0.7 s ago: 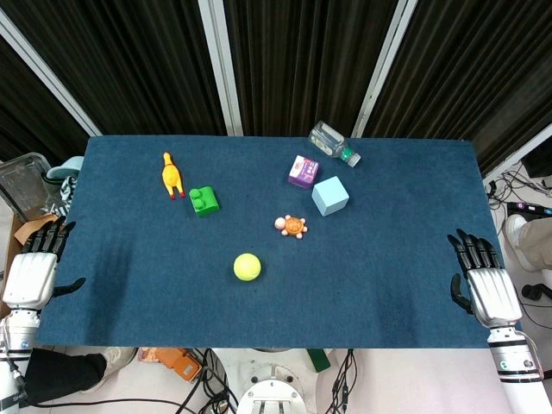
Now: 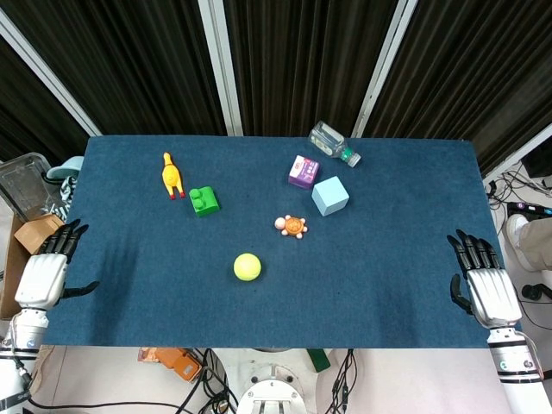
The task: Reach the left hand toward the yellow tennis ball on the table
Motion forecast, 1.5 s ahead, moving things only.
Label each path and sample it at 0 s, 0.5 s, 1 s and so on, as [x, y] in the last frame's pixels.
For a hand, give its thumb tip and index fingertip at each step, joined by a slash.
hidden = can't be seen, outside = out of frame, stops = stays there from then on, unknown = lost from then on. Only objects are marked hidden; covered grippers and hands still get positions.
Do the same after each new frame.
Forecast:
left robot hand: [98, 283]/[88, 226] [154, 291]/[154, 233] [207, 300]/[216, 245] [237, 298]/[248, 249]

